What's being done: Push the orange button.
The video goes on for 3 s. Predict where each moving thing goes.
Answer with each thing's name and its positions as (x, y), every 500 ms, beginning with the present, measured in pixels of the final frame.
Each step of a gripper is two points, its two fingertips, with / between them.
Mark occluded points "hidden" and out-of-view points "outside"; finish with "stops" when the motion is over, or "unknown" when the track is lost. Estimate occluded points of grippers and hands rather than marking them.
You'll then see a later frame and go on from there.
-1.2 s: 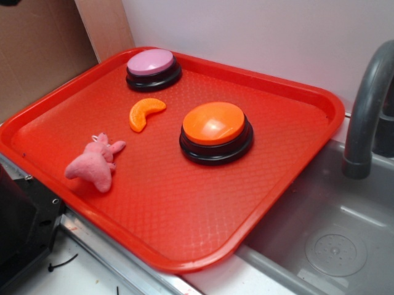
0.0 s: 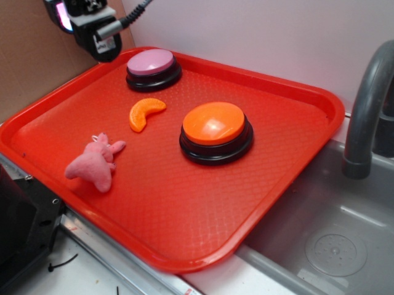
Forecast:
robot's right gripper: (87, 35)/(115, 55) (194, 72)/(216, 96) (228, 96)/(247, 123) (219, 111)/(238, 141) (215, 104)/(234, 133) (210, 78)/(231, 106) (197, 63)/(219, 90)

